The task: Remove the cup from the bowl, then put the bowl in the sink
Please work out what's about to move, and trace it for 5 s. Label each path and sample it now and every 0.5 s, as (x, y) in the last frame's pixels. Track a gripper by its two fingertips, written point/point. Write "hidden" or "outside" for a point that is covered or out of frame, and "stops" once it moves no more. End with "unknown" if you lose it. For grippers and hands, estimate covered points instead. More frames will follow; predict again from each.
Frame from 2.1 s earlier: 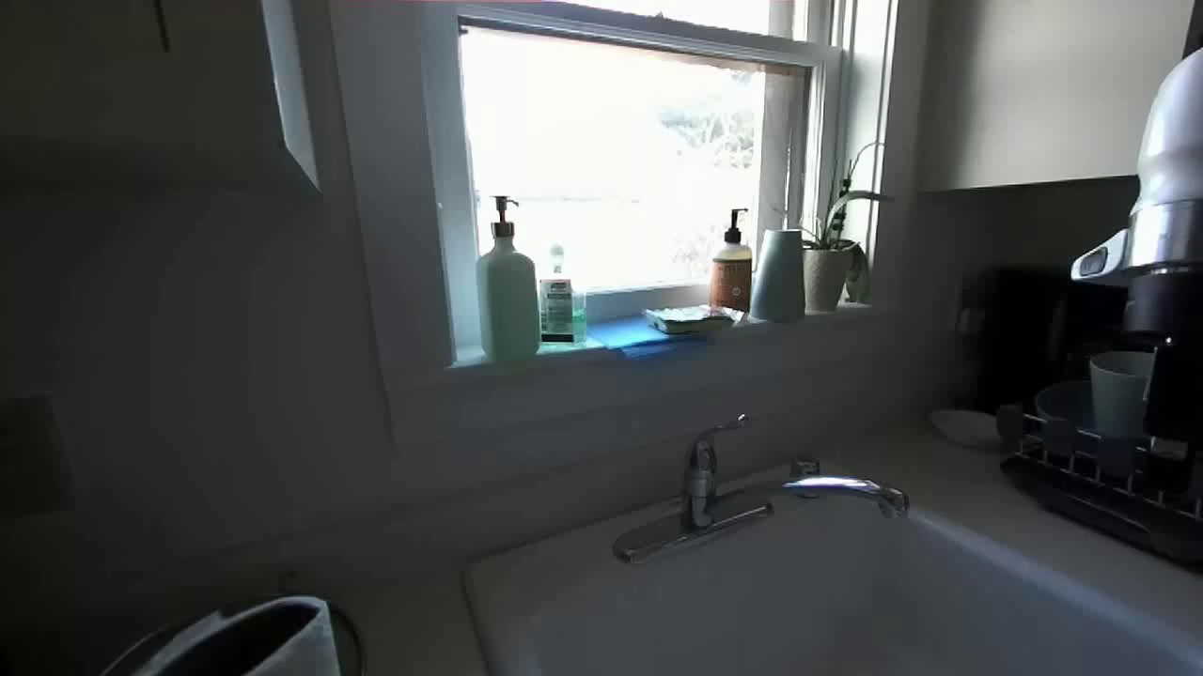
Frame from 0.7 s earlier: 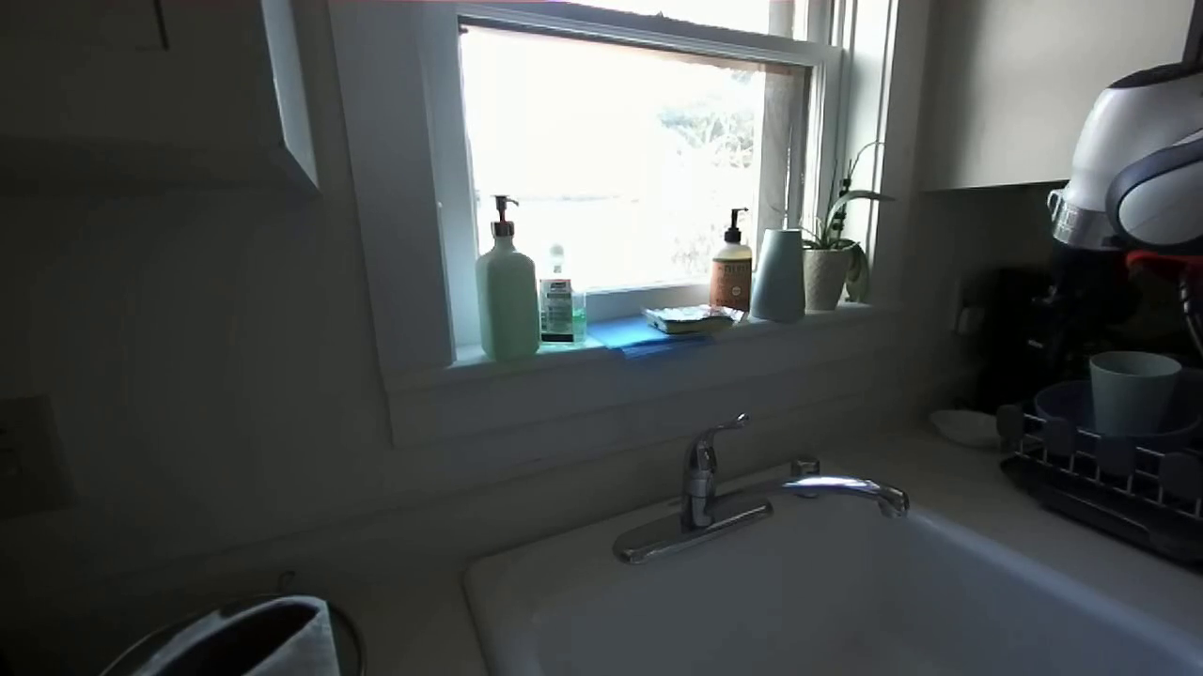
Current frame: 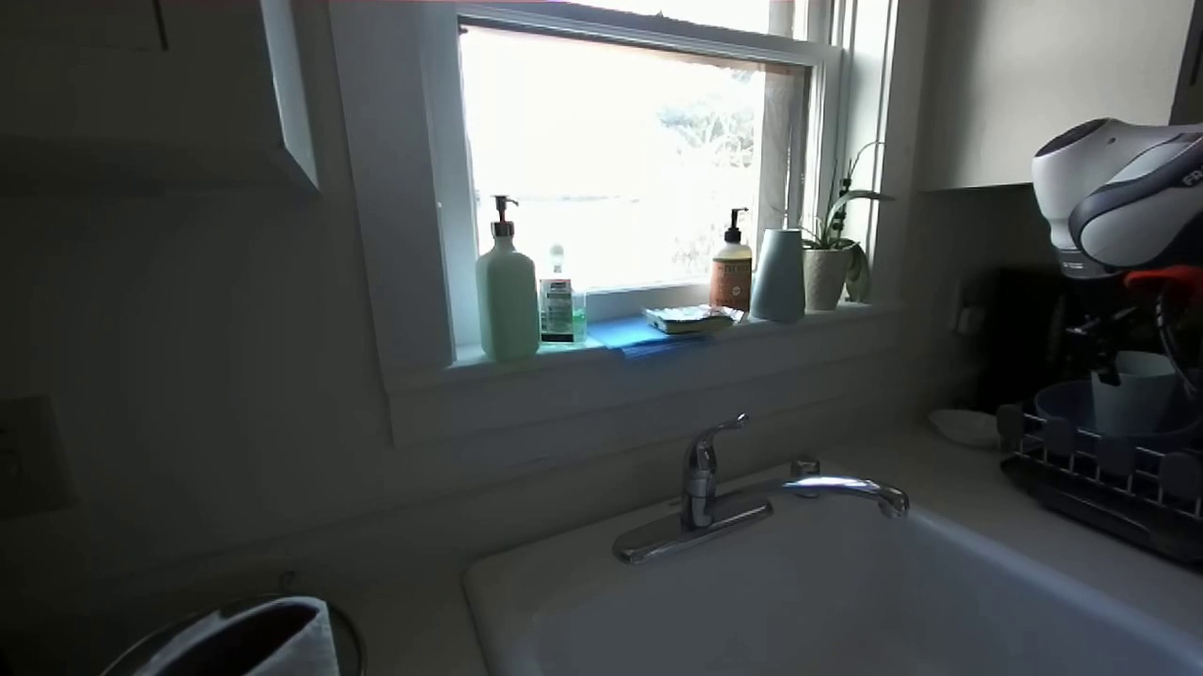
light green cup: (1132, 394) (1131, 395) (1124, 395) (1093, 370) (1018, 344) (955, 384) (933, 421) (927, 428) (922, 435) stops
gripper: (1165, 347)/(1112, 381) (1135, 386)/(1101, 402) (1098, 374)/(1096, 375) (1070, 349)/(1068, 350) (1002, 312)/(1001, 312) (942, 359)/(941, 360) (920, 401)/(918, 401) (916, 412)/(912, 412) (933, 376)/(902, 379) (1053, 336)/(993, 348) (1125, 374)/(1056, 388)

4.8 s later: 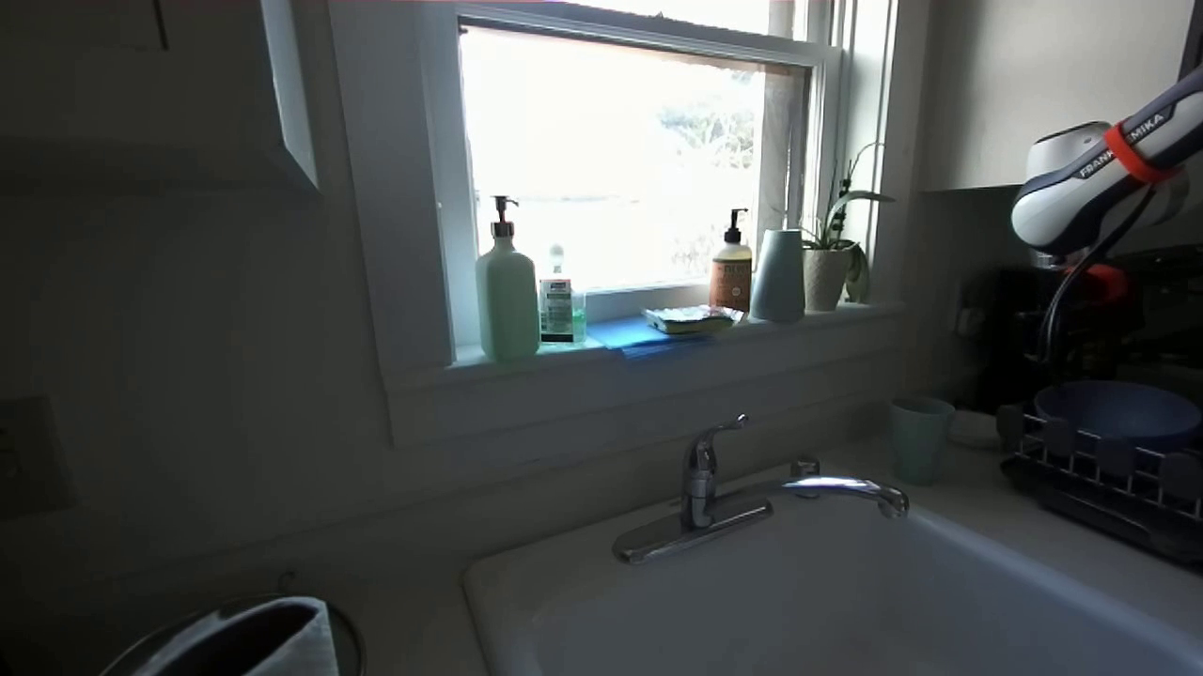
blue bowl: (1120, 419) (1120, 419) (1120, 419) (1124, 418) (1134, 416) (1139, 414) (1132, 409) (1102, 387) (1071, 392) (1070, 459) (1072, 506)
gripper: (1111, 358)/(1044, 372) (1122, 389)/(1051, 401) (1113, 401)/(1042, 408) (1101, 407)/(1039, 411) (1085, 411)/(1031, 414) (1076, 422)/(1044, 424) (1057, 410)/(1052, 411) (1034, 377)/(1031, 377) (1004, 368)/(1001, 368) (1007, 457)/(1003, 457) (1007, 480)/(1004, 480)

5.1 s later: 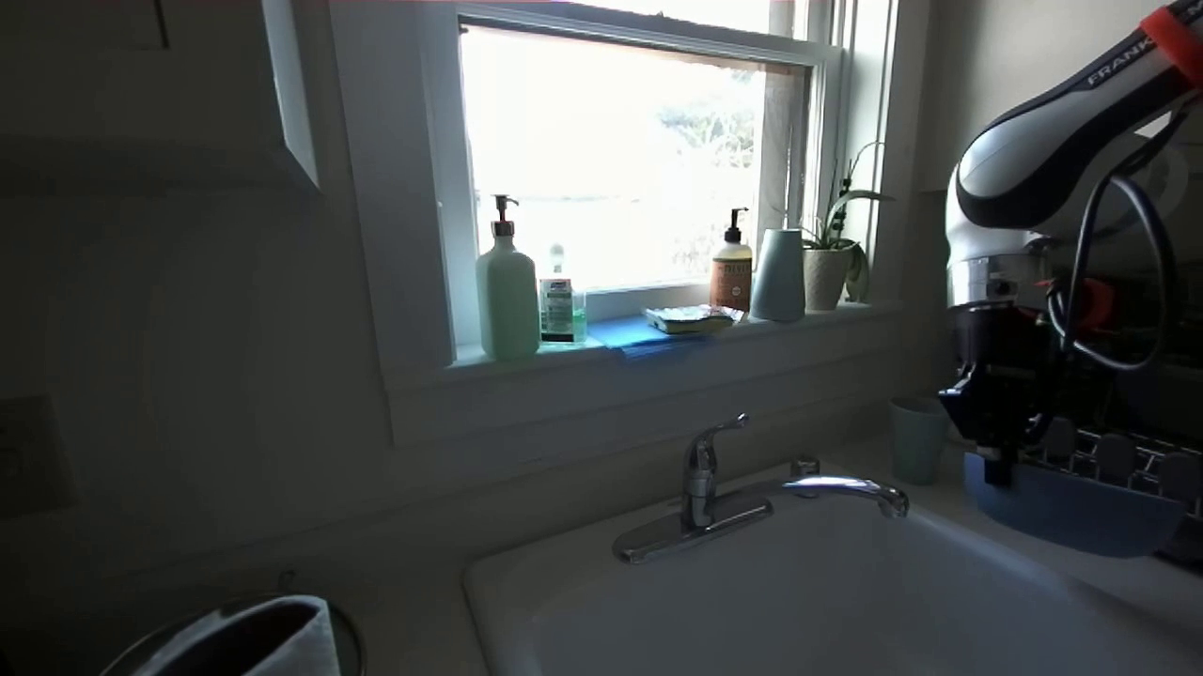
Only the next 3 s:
blue bowl: (1071, 507) (1003, 584) (968, 608) (950, 639) (928, 664) (915, 666) (914, 665)
gripper: (1005, 486)/(1002, 486) (945, 556)/(942, 556) (920, 583)/(918, 583) (904, 620)/(901, 620) (887, 651)/(884, 651) (892, 652)/(861, 649) (893, 611)/(839, 602)

